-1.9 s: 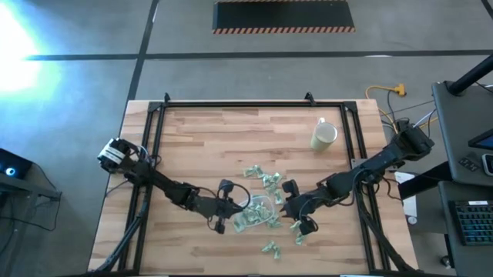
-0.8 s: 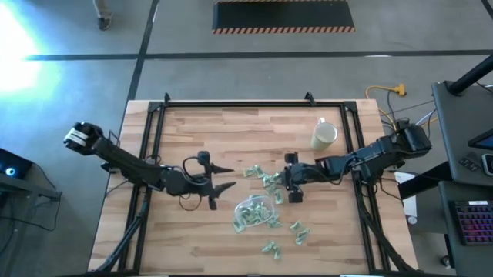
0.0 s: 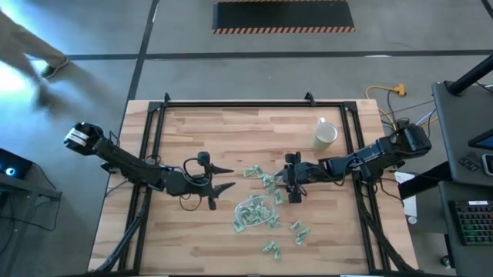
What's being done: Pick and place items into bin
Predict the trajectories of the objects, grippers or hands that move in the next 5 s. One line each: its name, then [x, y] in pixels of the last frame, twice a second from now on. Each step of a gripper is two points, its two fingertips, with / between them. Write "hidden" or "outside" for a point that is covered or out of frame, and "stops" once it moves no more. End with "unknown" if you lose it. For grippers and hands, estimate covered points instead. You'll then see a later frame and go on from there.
green wrapped candy: [275, 178] [275, 178] [275, 178] [274, 179] [274, 179] [277, 174] [272, 187] [266, 201] [262, 212] stops
robot's right gripper: [275, 185]/[275, 177] [276, 185]/[275, 177] [273, 186]/[273, 178] [277, 184]/[277, 178] [277, 182]/[277, 179] [278, 177]/[278, 177] [274, 185]/[274, 185] [267, 202]/[267, 202] [264, 212]/[264, 212] [264, 215]/[262, 213] [269, 212]/[266, 205]

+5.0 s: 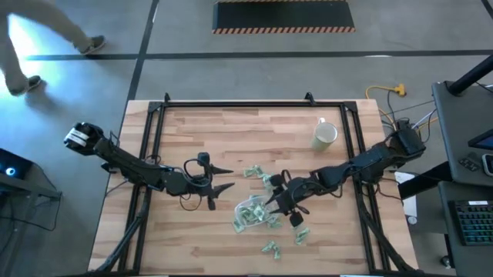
green wrapped candy: [249, 172] [249, 172] [249, 172] [249, 172] [249, 172] [250, 172] [250, 187] [245, 211] [249, 218] stops
robot's left gripper: [233, 171]/[234, 181] [236, 159]/[238, 168] [248, 162]/[249, 171] [249, 165]/[249, 172] [247, 168]/[247, 171] [249, 169]/[249, 169] [251, 181]/[251, 181] [244, 215]/[244, 215] [249, 216]/[249, 216] [252, 209]/[250, 213] [253, 207]/[249, 213]
robot's right gripper: [269, 212]/[266, 205] [275, 205]/[273, 200] [277, 205]/[276, 200] [279, 204]/[277, 200] [279, 204]/[277, 200] [281, 203]/[280, 199] [281, 198]/[281, 195] [279, 201]/[278, 194] stops

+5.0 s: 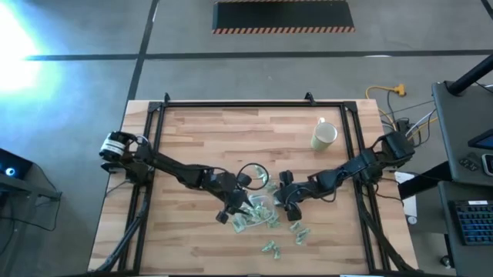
green wrapped candy: [278, 197] [279, 195] [280, 192] [283, 190] [274, 208] [269, 219] [266, 213] [264, 212] stops
robot's left gripper: [253, 207]/[249, 213] [252, 207]/[249, 213] [252, 207]/[249, 213] [252, 207]/[249, 213] [254, 184]/[253, 190] [248, 166]/[248, 173] [248, 166]/[249, 173] [244, 167]/[245, 174] [227, 191]/[227, 197] [229, 206]/[229, 213] [232, 214]/[232, 220]
robot's right gripper: [276, 204]/[275, 195] [278, 200]/[278, 195] [278, 197]/[278, 197] [281, 195]/[281, 195] [274, 212]/[274, 212] [267, 221]/[267, 221] [265, 215]/[264, 215] [267, 216]/[265, 210] [279, 211]/[277, 206] stops

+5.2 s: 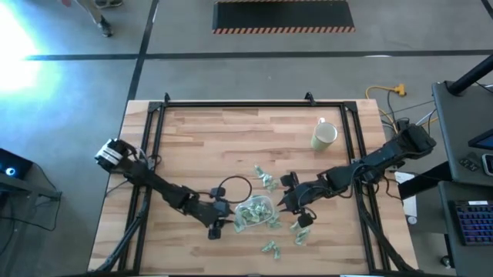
green wrapped candy: [238, 225] [236, 225] [233, 224] [233, 219] [237, 210] [241, 201] [246, 206] [249, 209] stops
robot's left gripper: [235, 215]/[234, 222] [235, 216]/[235, 222] [233, 218]/[233, 218] [221, 213]/[221, 213] [228, 189]/[228, 189] [238, 196]/[238, 196] [245, 207]/[245, 207] [248, 206]/[248, 206] [248, 199]/[247, 208] [241, 165]/[244, 176] [238, 166]/[241, 176]
robot's right gripper: [280, 210]/[279, 206] [280, 210]/[279, 206] [280, 210]/[279, 207] [280, 210]/[279, 207] [280, 210]/[279, 207] [280, 210]/[279, 207] [280, 210]/[279, 207] [282, 209]/[281, 206] [283, 198]/[283, 195] [281, 192]/[281, 189] [279, 188]/[279, 180]

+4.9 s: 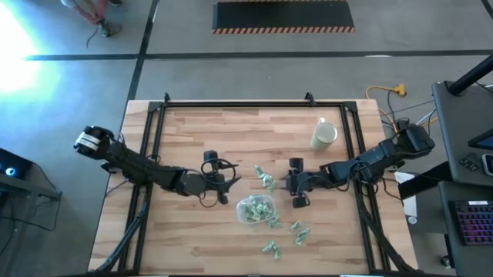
green wrapped candy: [273, 186] [273, 186] [273, 186] [276, 186] [278, 187] [279, 189] [273, 198] [265, 206] [262, 207] stops
robot's left gripper: [238, 166]/[240, 176] [238, 165]/[241, 176] [238, 166]/[241, 176] [238, 166]/[241, 176] [238, 166]/[241, 176] [238, 166]/[241, 176] [238, 166]/[241, 176] [238, 166]/[241, 176] [238, 166]/[240, 176] [246, 161]/[248, 171] [247, 158]/[245, 167]
robot's right gripper: [280, 187]/[280, 180] [277, 186]/[276, 177] [275, 186]/[274, 179] [276, 184]/[275, 183] [283, 178]/[283, 178] [283, 184]/[283, 184] [272, 198]/[272, 198] [265, 206]/[265, 206] [266, 209]/[264, 203] [275, 202]/[273, 196] [279, 200]/[277, 195]

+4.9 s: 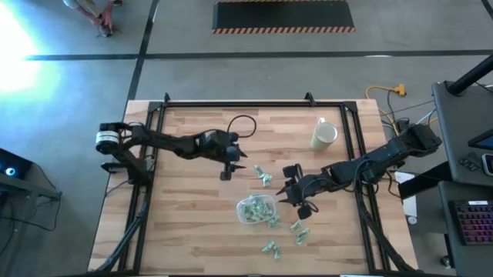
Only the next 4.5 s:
robot's left gripper: [247, 157]/[246, 166] [252, 159]/[250, 168] [259, 163]/[257, 172] [257, 165]/[256, 169] [255, 165]/[255, 165] [256, 162]/[255, 166] [258, 166]/[256, 172] [260, 165]/[258, 172] stops

